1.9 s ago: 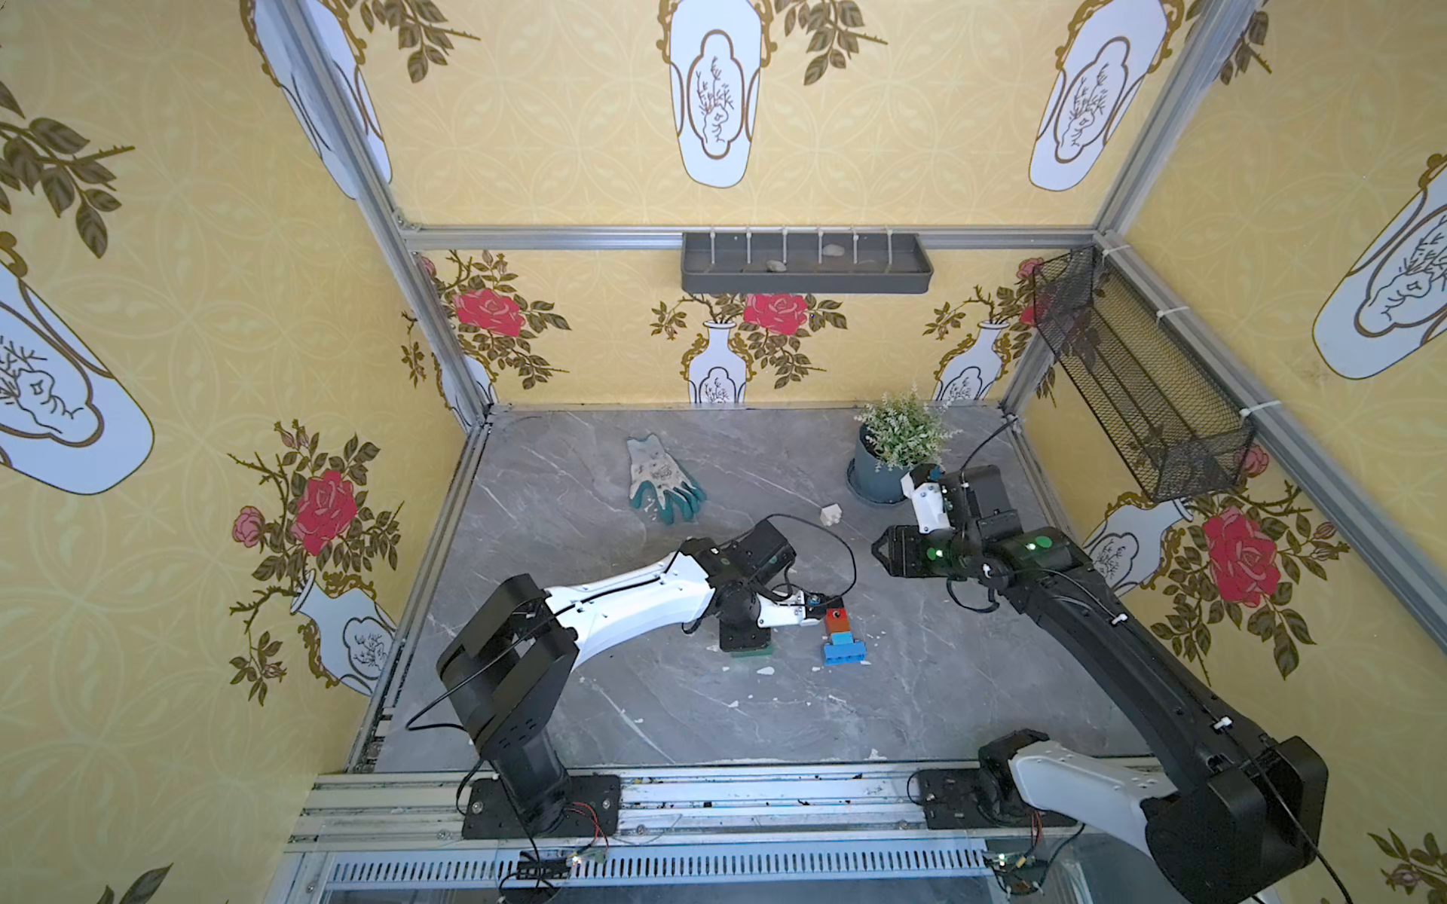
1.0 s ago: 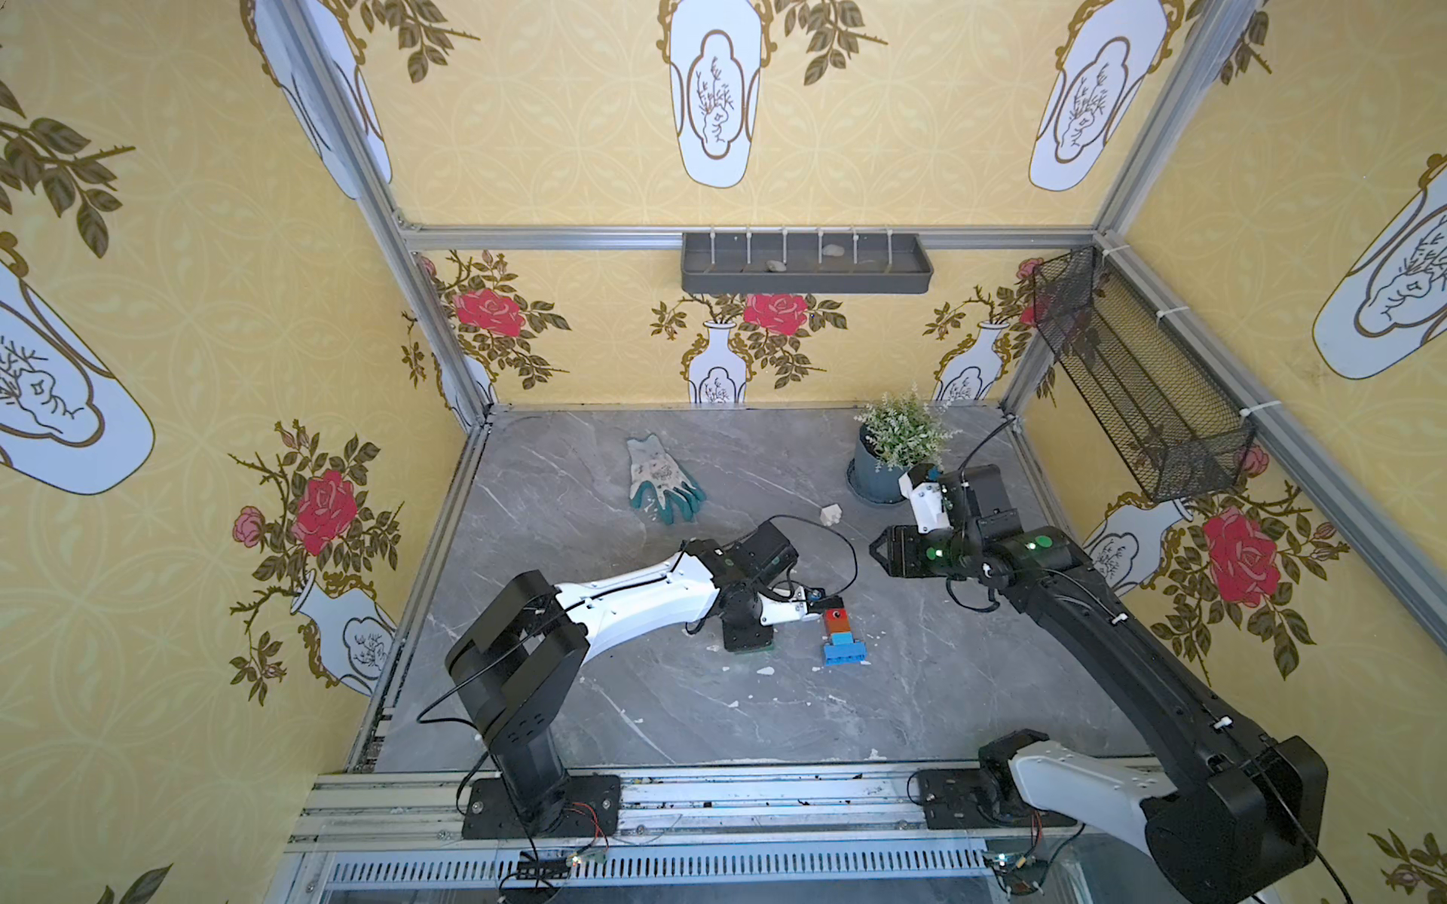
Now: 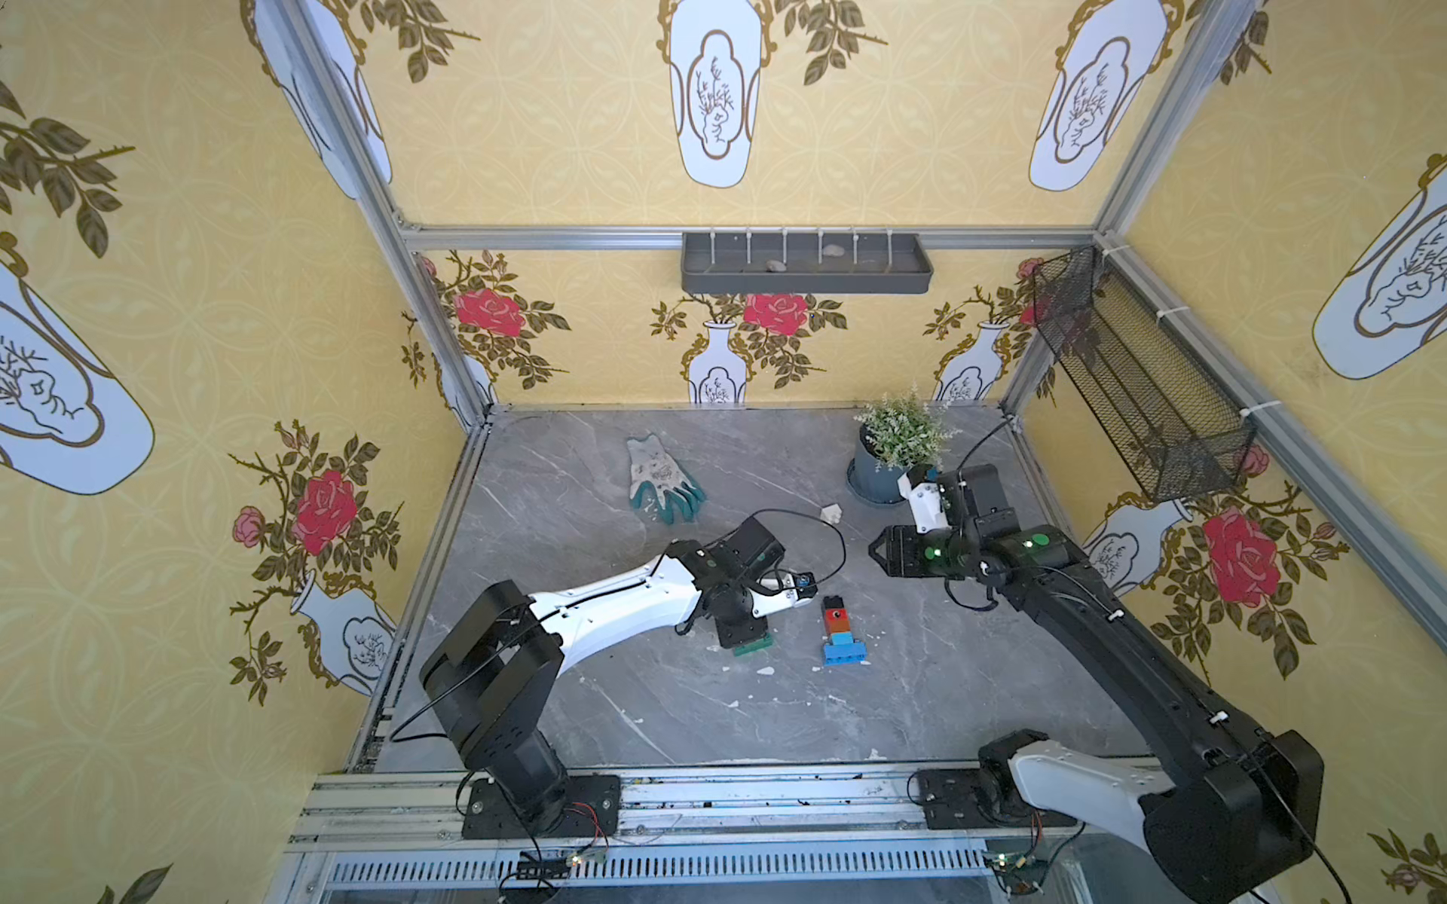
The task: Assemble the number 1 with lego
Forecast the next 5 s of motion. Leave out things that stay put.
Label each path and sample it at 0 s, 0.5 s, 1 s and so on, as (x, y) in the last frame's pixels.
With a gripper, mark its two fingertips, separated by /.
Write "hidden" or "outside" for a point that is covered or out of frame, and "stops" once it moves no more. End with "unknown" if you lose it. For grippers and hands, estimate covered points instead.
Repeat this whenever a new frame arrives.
robot's left gripper: (754, 613)/(758, 630) (751, 617)/(756, 634) (753, 618)/(758, 635) (752, 616)/(759, 631) (751, 615)/(759, 630) (742, 617)/(752, 631) (749, 612)/(758, 626) (750, 609)/(759, 623) (725, 570)/(764, 616) (670, 551)/(723, 560) (679, 621)/(710, 600)
robot's right gripper: (870, 550)/(901, 550) (869, 549)/(900, 549) (868, 548)/(898, 548) (868, 549)/(898, 548) (867, 549)/(897, 549) (866, 546)/(896, 547) (866, 546)/(896, 546) (867, 546)/(898, 545) (868, 545)/(899, 545) (845, 548)/(871, 549) (759, 589)/(777, 589)

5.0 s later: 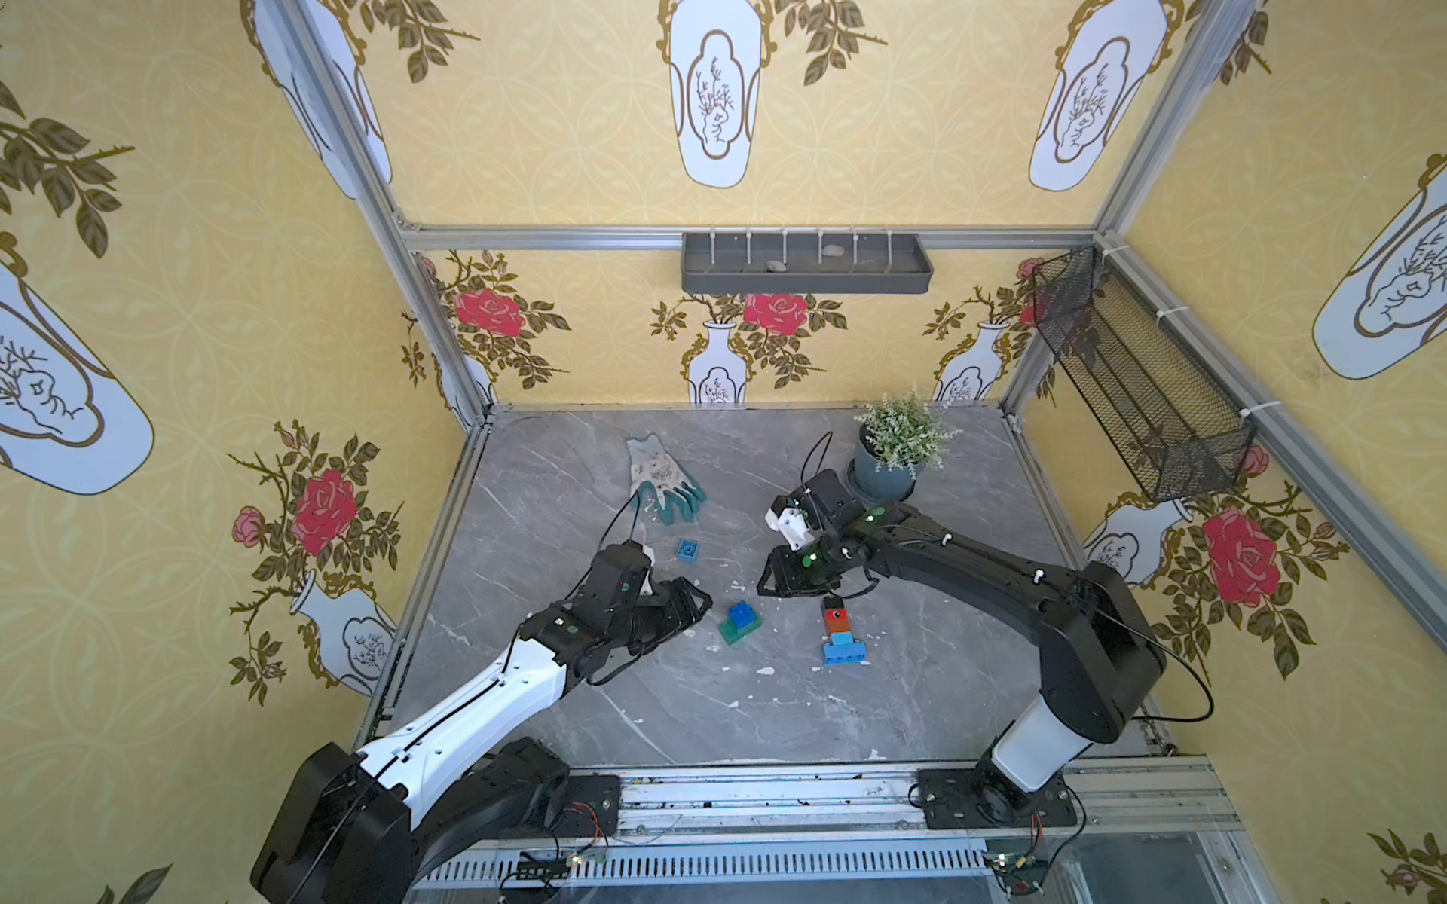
robot's left gripper: (679, 621)/(710, 600) (706, 624)/(724, 607) (718, 629)/(732, 615) (720, 630)/(731, 618) (719, 631)/(730, 618) (720, 620)/(733, 607) (717, 625)/(729, 613) (720, 627)/(731, 616) (721, 627)/(731, 617) (723, 628)/(732, 619) (713, 621)/(729, 608)
robot's right gripper: (759, 589)/(777, 589) (743, 597)/(758, 596) (738, 604)/(752, 603) (739, 608)/(750, 607) (740, 610)/(748, 609) (734, 607)/(743, 605) (742, 585)/(757, 584) (739, 603)/(749, 602) stops

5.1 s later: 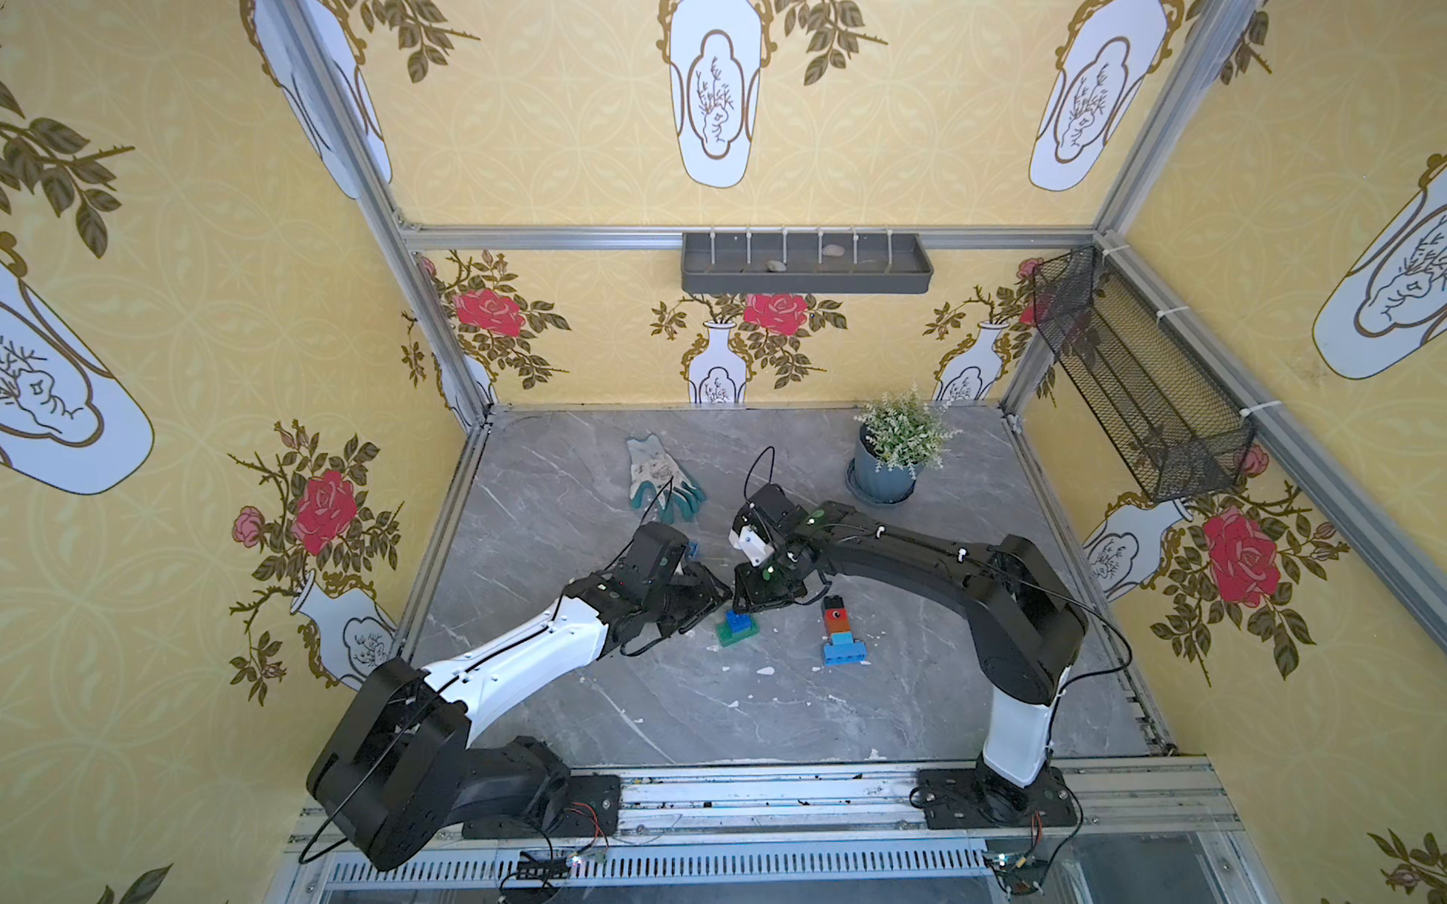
small light blue lego brick: (687, 549) hidden hidden (687, 549) hidden hidden hidden (750, 524) (755, 533) stops
robot's left gripper: (714, 606)/(731, 593) (675, 569)/(708, 555) (665, 544)/(704, 542) (675, 546)/(708, 547) (679, 553)/(703, 554) (683, 553)/(697, 553) (706, 536)/(721, 533) (751, 536)/(757, 530) stops
robot's right gripper: (736, 608)/(752, 605) (765, 561)/(789, 559) (802, 550)/(826, 551) (810, 550)/(834, 551) (812, 550)/(836, 552) (812, 550)/(836, 553) (817, 532)/(839, 531) (785, 545)/(805, 516) (750, 557)/(760, 522) (744, 548)/(752, 519) (744, 546)/(750, 523)

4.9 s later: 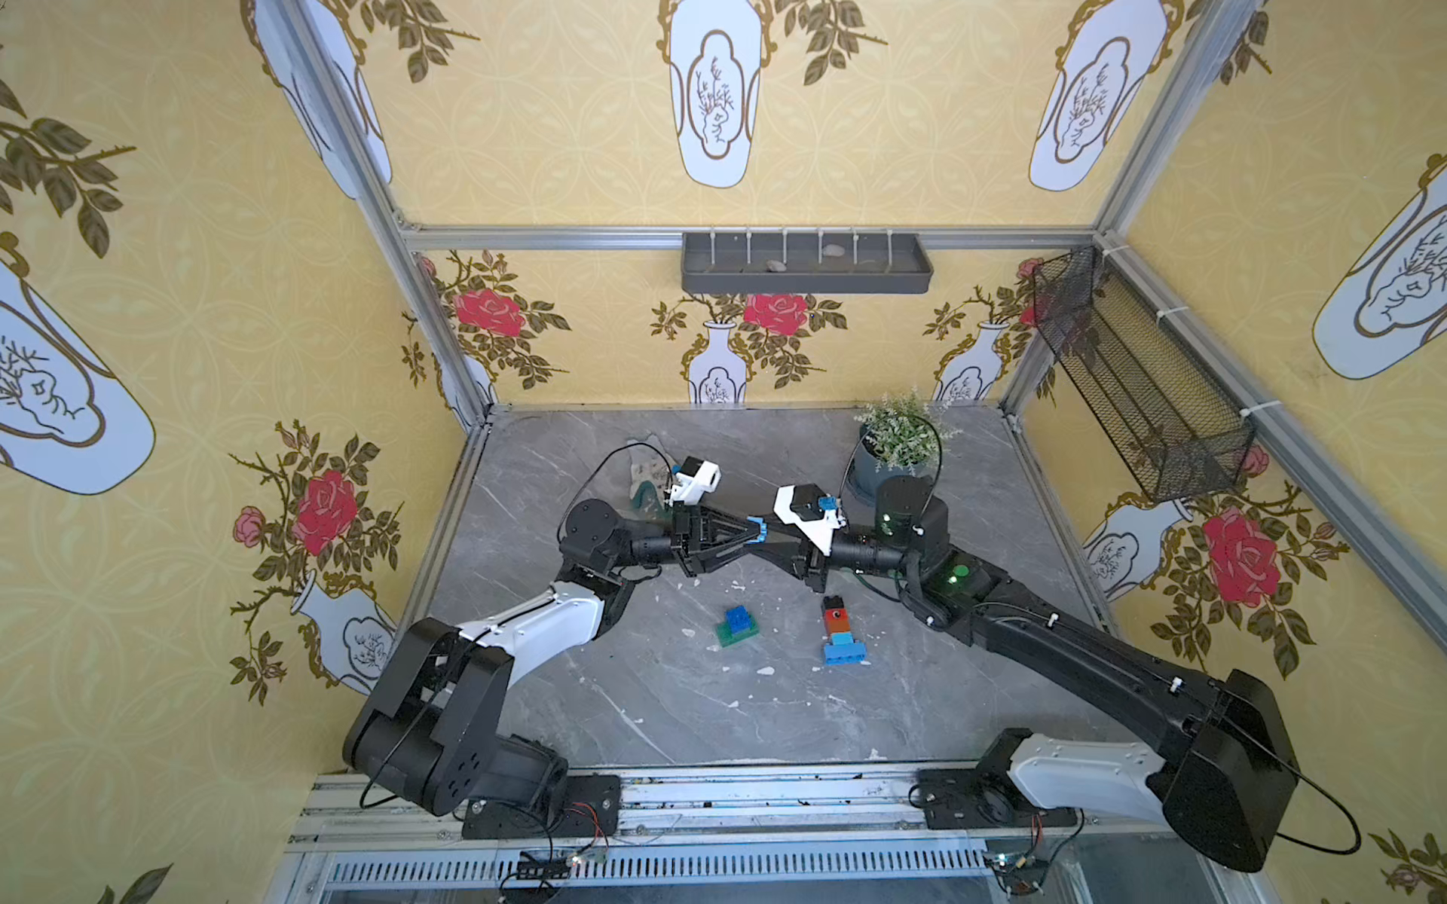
small light blue lego brick: (757, 531) (773, 531) (757, 574) (745, 602) hidden hidden hidden hidden hidden hidden hidden
robot's left gripper: (760, 541)/(759, 532) (733, 552)/(730, 537) (667, 597)/(672, 577) (622, 636)/(629, 613) (605, 644)/(616, 620) (604, 646)/(616, 622) (604, 649)/(616, 625) (605, 651)/(617, 628) (605, 651)/(618, 628) (606, 652)/(619, 628) (616, 642)/(632, 617)
robot's right gripper: (744, 545)/(750, 523) (764, 546)/(770, 525) (754, 597)/(753, 574) (756, 609)/(750, 589) (753, 615)/(747, 597) (747, 623)/(740, 604) (745, 624)/(738, 606) (745, 625)/(738, 607) (745, 635)/(734, 607) (740, 638)/(727, 602) (716, 603)/(716, 562)

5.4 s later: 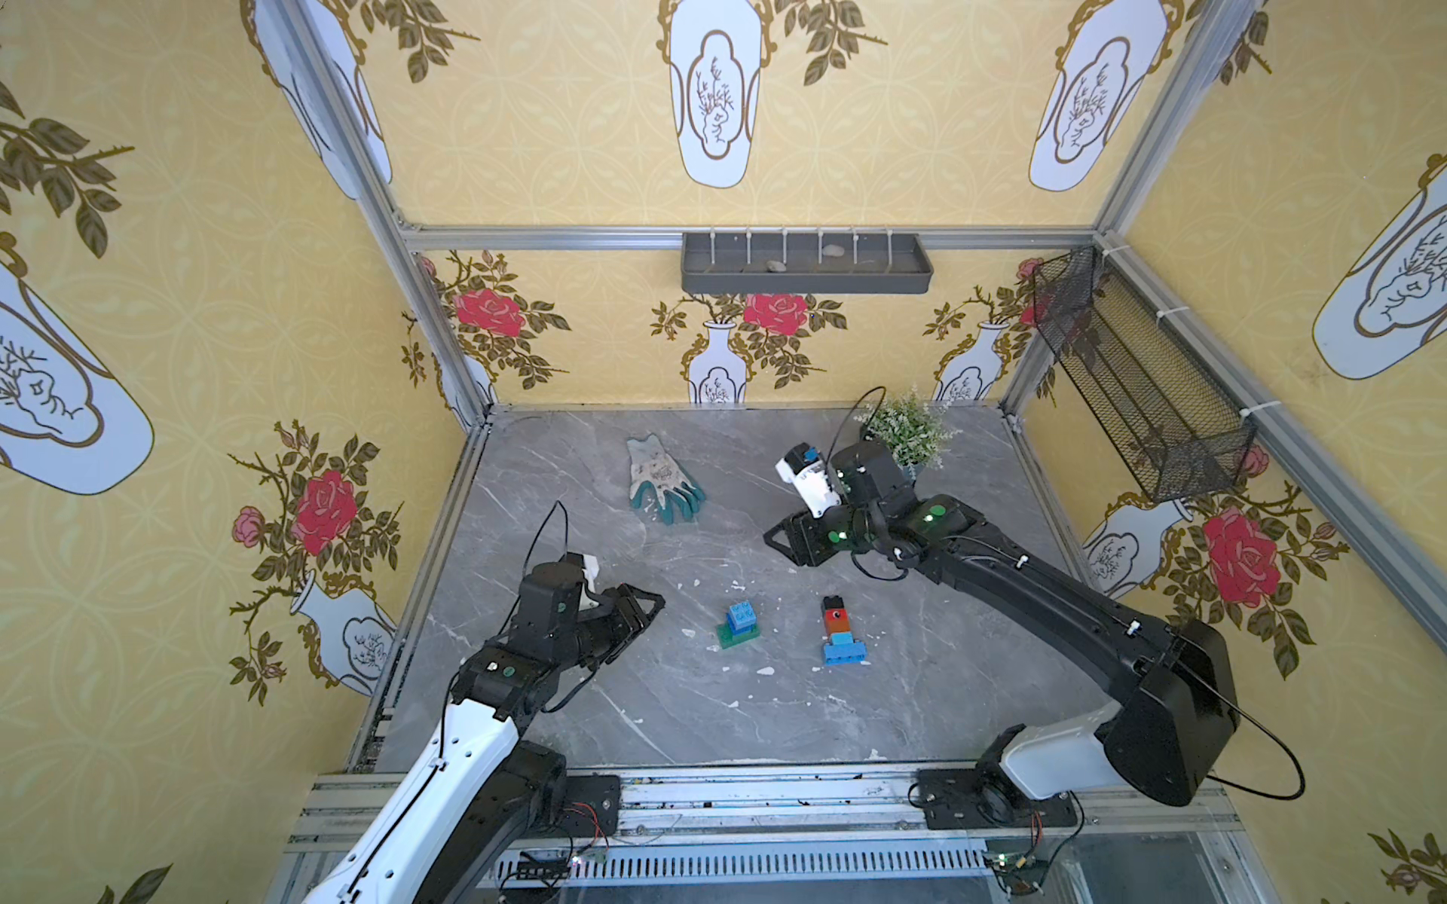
robot's left gripper: (643, 621)/(663, 601) (695, 624)/(718, 607) (706, 622)/(728, 604) (714, 621)/(734, 604) (721, 622)/(737, 608) (724, 623)/(737, 612) stops
robot's right gripper: (764, 540)/(787, 527) (761, 574)/(783, 577) (736, 603)/(755, 604) (739, 601)/(754, 602) (743, 605)/(754, 606) (737, 609)/(746, 609) stops

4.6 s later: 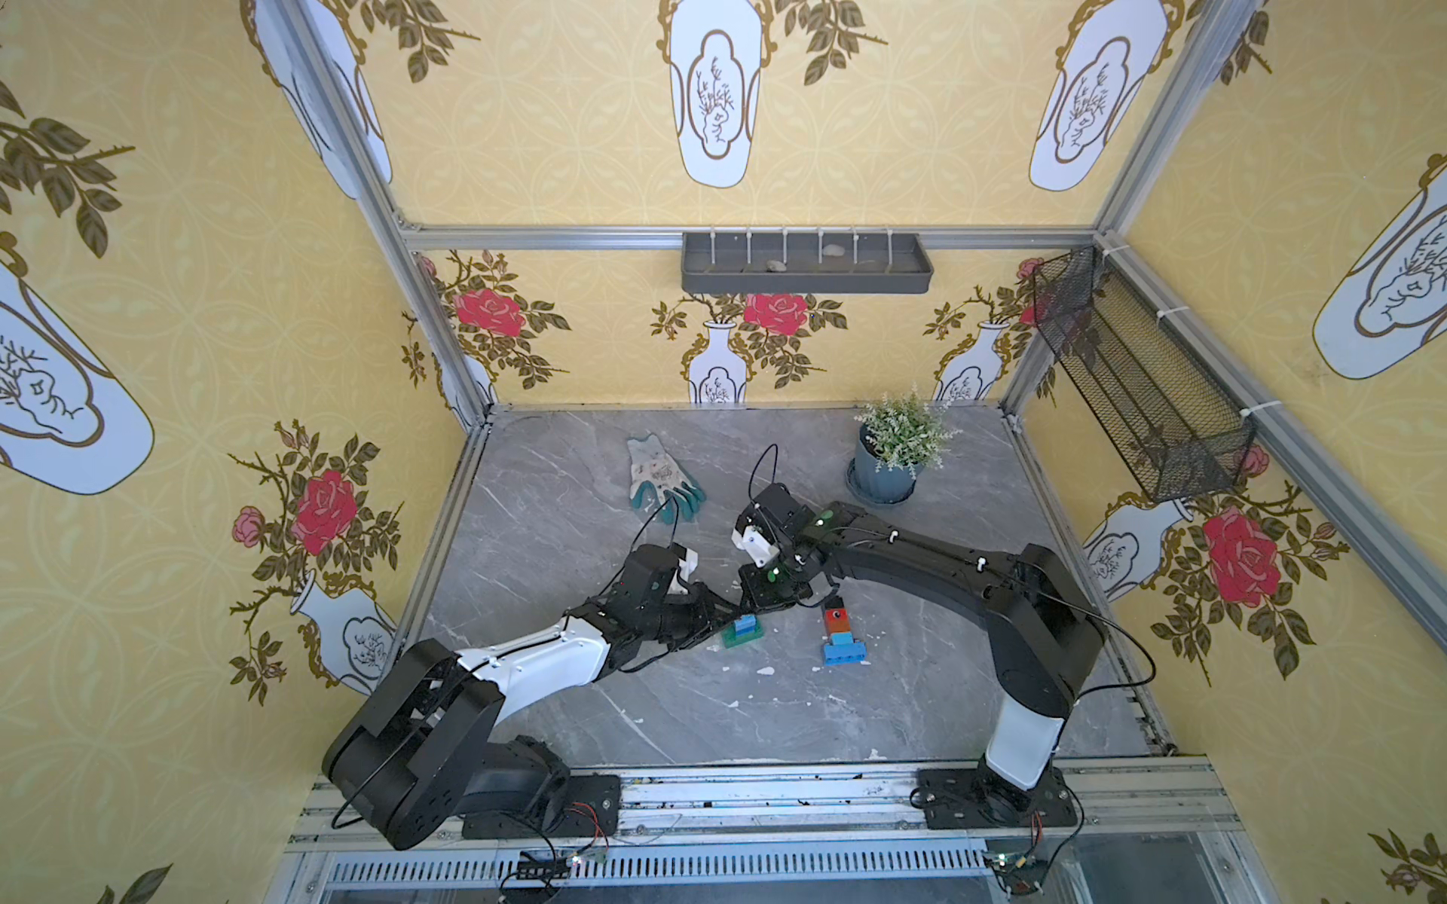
small white lego brick: hidden hidden hidden hidden (830, 515) hidden hidden hidden hidden (742, 536) (720, 544)
robot's left gripper: (732, 627)/(739, 622) (731, 623)/(739, 619) (719, 619)/(735, 612) (700, 589)/(715, 583) (674, 581)/(691, 576) (670, 577)/(687, 571) (669, 572)/(685, 566) (668, 572)/(685, 565) (663, 546)/(682, 536) (695, 539)/(713, 533) (709, 554)/(728, 545)
robot's right gripper: (744, 618)/(751, 617) (743, 616)/(752, 614) (740, 596)/(762, 594) (797, 546)/(826, 546) (826, 528)/(859, 521) (824, 522)/(851, 515) (823, 517)/(844, 510) (827, 517)/(840, 513) (797, 506)/(810, 496) (757, 538)/(762, 519) (721, 552)/(723, 531)

